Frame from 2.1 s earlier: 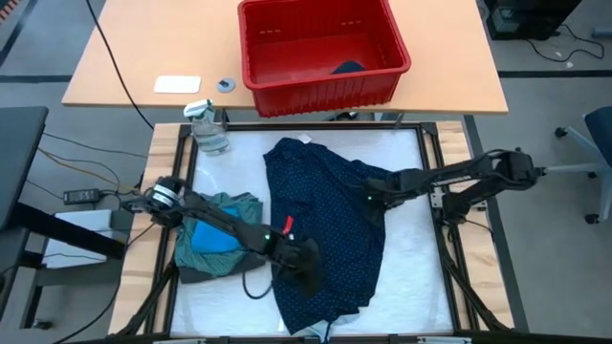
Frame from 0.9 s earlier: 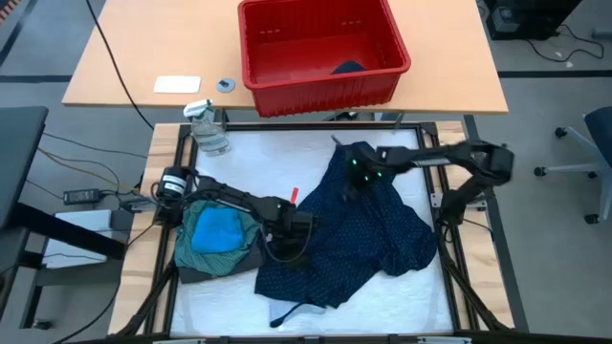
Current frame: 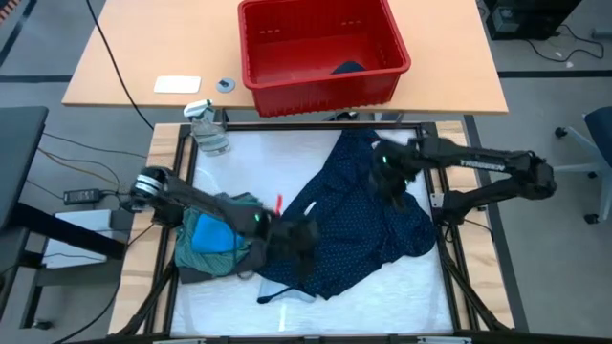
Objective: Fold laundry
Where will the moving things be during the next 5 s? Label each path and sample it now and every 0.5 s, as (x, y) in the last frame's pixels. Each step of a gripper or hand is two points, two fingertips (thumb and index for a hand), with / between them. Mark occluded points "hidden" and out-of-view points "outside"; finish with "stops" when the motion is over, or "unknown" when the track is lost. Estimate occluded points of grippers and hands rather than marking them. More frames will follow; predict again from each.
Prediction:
navy polka-dot shorts: (347, 226) (347, 226) (346, 226) (344, 226) (344, 227) (339, 226) (333, 224) (332, 224) (331, 224) (331, 225) (327, 231)
robot's left gripper: (318, 245)/(320, 258) (327, 299)/(328, 315) (318, 281)/(321, 294) (324, 313)/(324, 313) (324, 327)/(324, 327) (319, 312)/(319, 312) (287, 285)/(287, 285) (264, 271)/(270, 277) (301, 291)/(306, 297) (290, 294)/(295, 299) (282, 308)/(286, 314)
robot's right gripper: (377, 208)/(374, 200) (405, 250)/(395, 237) (414, 258)/(405, 245) (416, 259)/(413, 248) (424, 253)/(423, 252) (401, 200)/(401, 200) (353, 165)/(353, 165) (358, 161)/(360, 149) (375, 184)/(378, 174) (378, 169)/(378, 168) (369, 155)/(370, 153)

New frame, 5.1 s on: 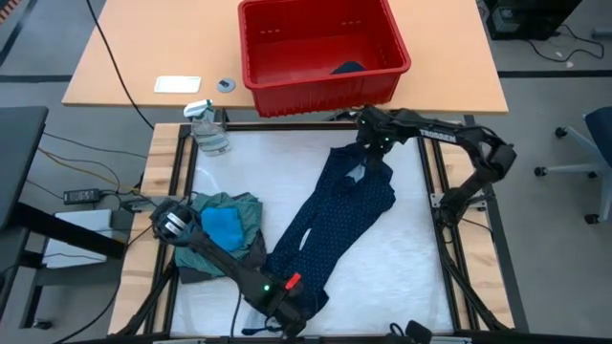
navy polka-dot shorts: (326, 232) (323, 235) (323, 235) (324, 235) (328, 237) (336, 240) (340, 241) (340, 241) (347, 231) (348, 224) (349, 216)
robot's left gripper: (282, 306)/(287, 312) (288, 277)/(292, 284) (279, 242)/(278, 250) (261, 250)/(259, 258) (270, 267)/(267, 275) (284, 282)/(272, 295) (293, 295)/(278, 306) (298, 304)/(289, 311) (308, 287)/(308, 287) (328, 225)/(328, 225) (334, 197)/(334, 205)
robot's right gripper: (370, 157)/(373, 152) (358, 168)/(362, 160) (322, 217)/(327, 209) (301, 278)/(305, 272) (334, 291)/(335, 289) (335, 307)/(337, 297) (335, 328)/(337, 310) (330, 328)/(333, 317) (339, 305)/(339, 304) (351, 242)/(351, 242) (358, 219)/(367, 216)

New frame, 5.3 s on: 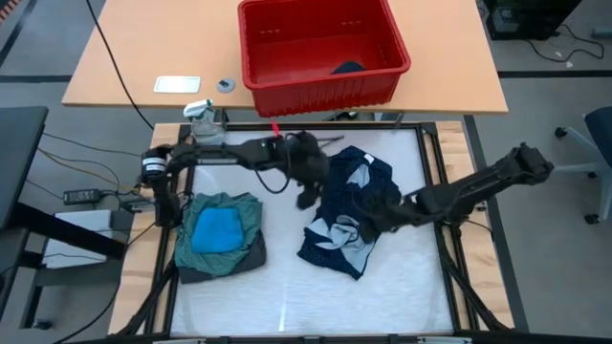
robot's left gripper: (332, 190)/(331, 199) (310, 247)/(305, 256) (310, 253)/(304, 265) (313, 256)/(309, 266) (304, 269)/(304, 269) (323, 220)/(323, 220) (320, 202)/(321, 206) (330, 187)/(329, 195) (314, 233)/(312, 242) (321, 243)/(317, 261) (325, 242)/(320, 257)
robot's right gripper: (357, 227)/(363, 222) (344, 275)/(347, 266) (341, 279)/(345, 270) (346, 276)/(350, 266) (352, 281)/(352, 280) (368, 229)/(368, 229) (366, 217)/(369, 214) (354, 213)/(356, 208) (348, 251)/(350, 247) (355, 267)/(359, 255) (361, 255)/(368, 239)

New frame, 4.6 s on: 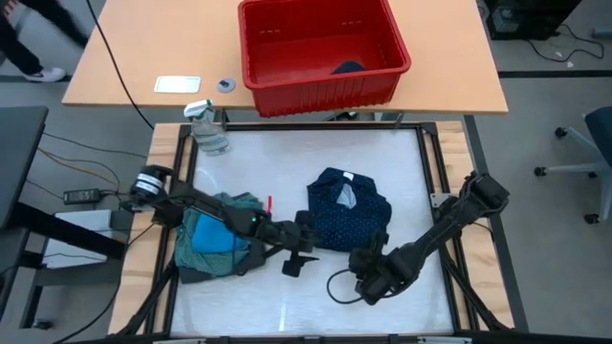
navy polka-dot shorts: (348, 212) (348, 212) (338, 219) (328, 226) (322, 217) (313, 214) (304, 217) (303, 217) stops
robot's left gripper: (322, 241)/(318, 259) (323, 243)/(319, 257) (318, 252)/(317, 253) (327, 236)/(327, 236) (309, 205)/(309, 205) (306, 210)/(306, 210) (287, 213)/(287, 213) (278, 193)/(283, 198) (311, 187)/(314, 193) (281, 197)/(287, 203) (276, 209)/(283, 214)
robot's right gripper: (356, 265)/(361, 251) (361, 258)/(367, 243) (368, 258)/(368, 256) (369, 238)/(369, 237) (349, 205)/(349, 204) (339, 188)/(345, 181) (337, 182)/(342, 174) (327, 184)/(332, 178) (327, 180)/(333, 173) (327, 182)/(332, 175) (300, 205)/(301, 193)

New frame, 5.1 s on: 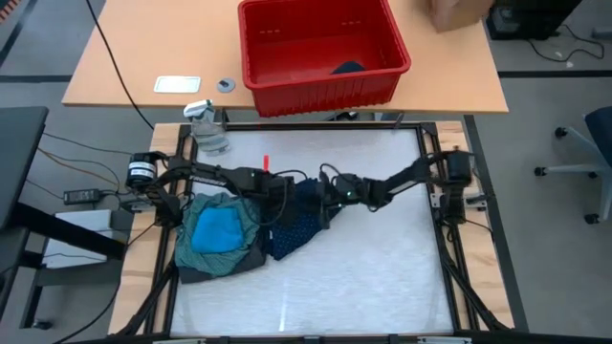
navy polka-dot shorts: (298, 216) (308, 216) (328, 218) (355, 224) (382, 229) (392, 235) (403, 242) (411, 247) stops
red plastic bin: (322, 54) (322, 54) (322, 54) (322, 54) (322, 54) (322, 54) (322, 54) (322, 54) (322, 54) (314, 62) (310, 78)
small dark blue cloth: (349, 75) (349, 75) (349, 75) (349, 75) (349, 75) (349, 75) (349, 75) (349, 75) (349, 75) (348, 83) (349, 101)
cardboard box: (458, 11) (441, 13) stops
hand on the left: outside outside outside outside outside outside outside outside (276, 291)/(262, 280) (261, 316)/(252, 302) (251, 320)/(245, 306)
robot's left gripper: (276, 209)/(282, 214) (291, 210)/(297, 214) (312, 193)/(317, 198) (304, 164)/(309, 167) (297, 161)/(302, 164) (297, 135)/(301, 139) (282, 80)/(288, 84) (274, 48)/(283, 55) (286, 43)/(295, 49) (292, 91)/(297, 96) (273, 120)/(277, 126)
robot's right gripper: (299, 209)/(299, 197) (311, 213)/(312, 206) (331, 200)/(333, 194) (321, 224)/(321, 220) (381, 235)/(380, 234) (377, 218)/(378, 218) (400, 243)/(401, 242) (376, 146)/(379, 141) (361, 89)/(364, 88) (359, 65)/(360, 65) (357, 85)/(357, 85)

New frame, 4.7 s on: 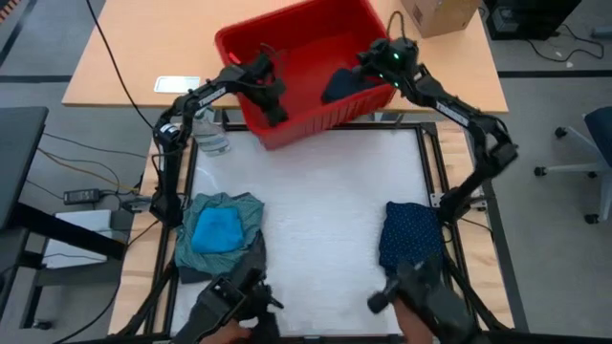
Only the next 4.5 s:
red plastic bin: (309, 67) (311, 86) (313, 97) (313, 97) (313, 97) (313, 97) (312, 96) (310, 89) (309, 78) (309, 66)
small dark blue cloth: (348, 88) (350, 109) (352, 122) (352, 122) (354, 108) (359, 68) (370, 114) (381, 165) (368, 173) (355, 181)
hand on the left: (251, 332)/(245, 317) (251, 313)/(245, 299) (253, 302)/(246, 288) (258, 303)/(250, 289) (264, 310)/(253, 296) outside outside outside outside outside
hand on the right: (395, 301)/(408, 291) (393, 308)/(406, 297) (385, 313)/(398, 302) (374, 314)/(386, 303) (387, 305)/(399, 296) (415, 314)/(427, 306) outside outside outside outside
robot's left gripper: (286, 115)/(289, 121) (275, 113)/(278, 119) (280, 88)/(284, 96) (283, 90)/(287, 97) (293, 82)/(297, 89) (321, 114)/(320, 120) (319, 176)/(317, 181) (311, 164)/(311, 170) (315, 101)/(318, 106) (316, 111)/(319, 116)
robot's right gripper: (356, 54)/(357, 54) (357, 109)/(357, 108) (345, 89)/(351, 84) (337, 125)/(345, 116) (346, 100)/(347, 100) (365, 44)/(366, 44) (369, 95)/(369, 94) (378, 155)/(378, 154) (356, 165)/(356, 164) (334, 181)/(335, 180)

